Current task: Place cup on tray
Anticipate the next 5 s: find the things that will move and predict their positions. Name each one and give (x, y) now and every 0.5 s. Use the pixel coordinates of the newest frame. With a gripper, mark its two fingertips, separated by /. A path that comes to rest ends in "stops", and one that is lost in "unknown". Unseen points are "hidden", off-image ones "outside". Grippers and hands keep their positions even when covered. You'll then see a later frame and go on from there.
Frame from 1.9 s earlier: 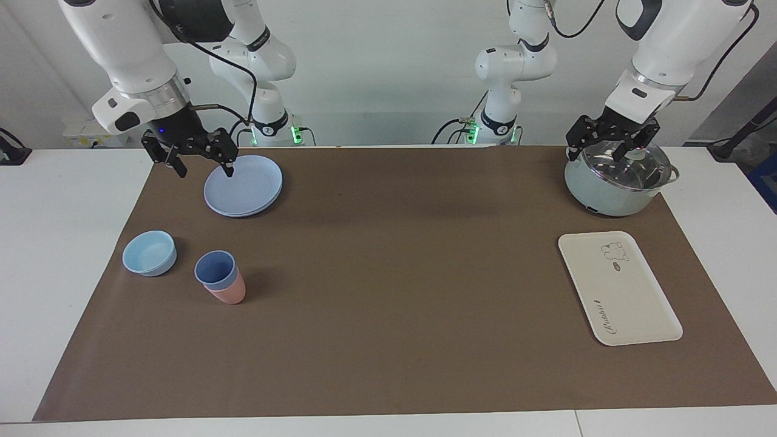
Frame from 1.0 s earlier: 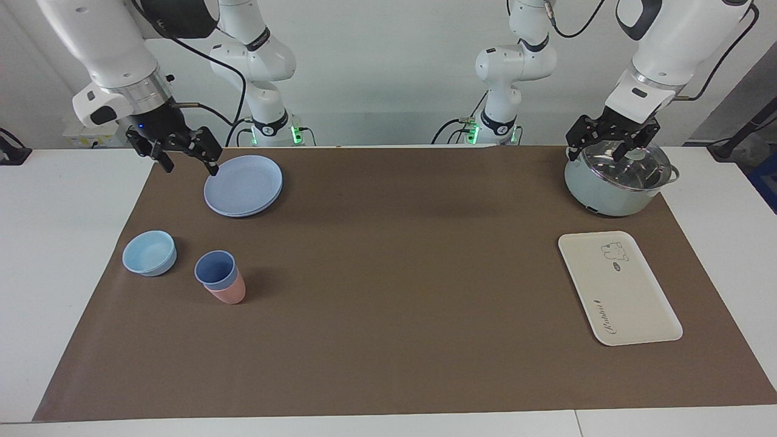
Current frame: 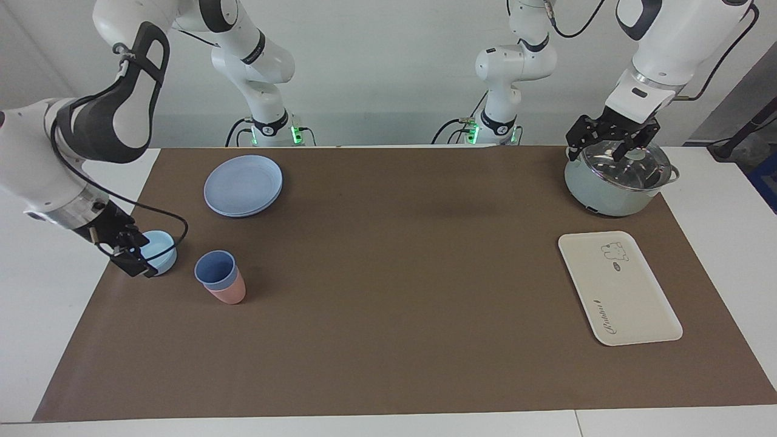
blue cup: (220, 274) (220, 274) (220, 274) (222, 272) (227, 267) (237, 260) (272, 247) (362, 221) (404, 211) stops
pink cup: (225, 283) (225, 283) (225, 283) (228, 282) (231, 280) (242, 274) (276, 263) (360, 239) (399, 232) stops
robot's left gripper: (574, 158)/(615, 158) (574, 158)/(615, 158) (574, 158)/(615, 158) (574, 158)/(615, 158) (574, 158)/(615, 158) (574, 158)/(615, 158) (574, 158)/(615, 158) (548, 155)/(589, 155) (446, 165)/(478, 161) (424, 187)/(445, 185) (407, 208)/(424, 206)
robot's right gripper: (146, 246)/(153, 274) (172, 274)/(168, 308) (204, 284)/(200, 318) (223, 277)/(221, 309) (234, 268)/(233, 299) (246, 265)/(246, 290) (298, 246)/(303, 270) (373, 223)/(381, 248) (398, 219)/(405, 244) stops

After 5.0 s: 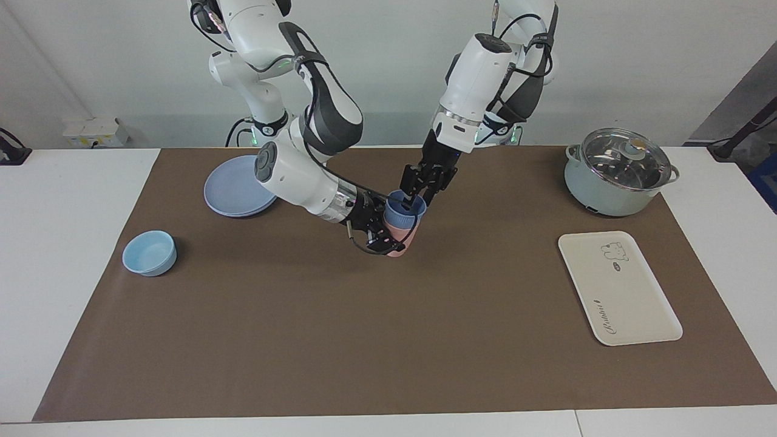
blue cup: (403, 214) (402, 213) (442, 180) (539, 192) (616, 239) (618, 259) (611, 263) stops
pink cup: (398, 234) (396, 236) (389, 239) (335, 259) (263, 280) (235, 286) stops
robot's left gripper: (406, 208)/(424, 205) (416, 208)/(417, 208) (452, 158)/(454, 158) (563, 180)/(564, 180) (646, 235)/(647, 234) (632, 257)/(633, 257) (629, 257)/(634, 257) (632, 224)/(667, 228) (571, 184)/(611, 189) (537, 176)/(576, 178) (559, 169)/(600, 170)
robot's right gripper: (397, 223)/(403, 248) (396, 225)/(400, 250) (393, 227)/(398, 252) (350, 252)/(344, 280) (276, 272)/(260, 300) (247, 281)/(229, 307) (247, 279)/(230, 306) (235, 276)/(214, 306) (197, 261)/(196, 287) (172, 235)/(196, 249) (191, 204)/(226, 211)

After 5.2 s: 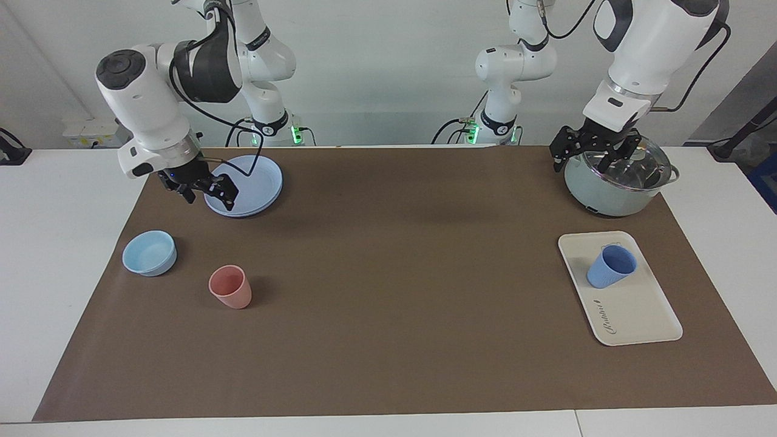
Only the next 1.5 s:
robot's left gripper: (558, 169)/(599, 170) (570, 155)/(612, 156) (571, 148)/(614, 150) unknown
robot's right gripper: (195, 197)/(232, 202) (184, 173)/(225, 178) (176, 165)/(219, 169) unknown

